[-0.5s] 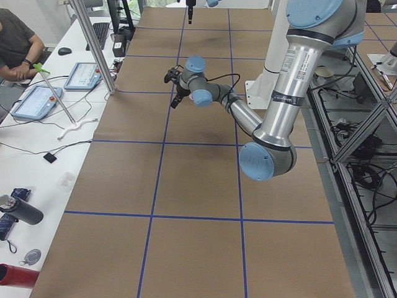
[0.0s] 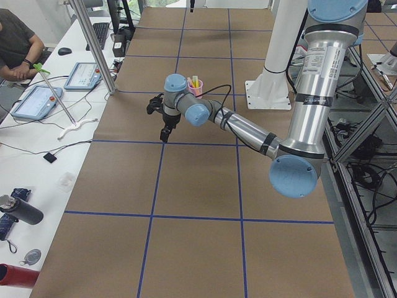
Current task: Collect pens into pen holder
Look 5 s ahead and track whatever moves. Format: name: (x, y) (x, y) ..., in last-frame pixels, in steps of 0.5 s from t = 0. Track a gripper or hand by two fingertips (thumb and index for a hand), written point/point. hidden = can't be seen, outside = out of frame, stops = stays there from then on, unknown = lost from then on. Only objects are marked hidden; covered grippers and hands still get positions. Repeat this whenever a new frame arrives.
human hand on the right: (13, 69)/(16, 76) (13, 69)/(16, 76) (13, 69)/(16, 76) (13, 69)/(16, 76) (13, 69)/(16, 76) (13, 69)/(16, 76) (13, 69)/(16, 76) (13, 69)/(16, 76) (13, 69)/(16, 76) (21, 65)/(24, 71) (44, 54)/(47, 56)
robot's left gripper: (165, 141)/(173, 129) (162, 170)/(169, 154) (178, 192)/(182, 172) (176, 193)/(181, 174) (172, 194)/(176, 175) (169, 199)/(174, 180) (168, 198)/(173, 179) (173, 202)/(178, 183) (175, 203)/(180, 183) (178, 200)/(181, 180) (178, 192)/(182, 172)

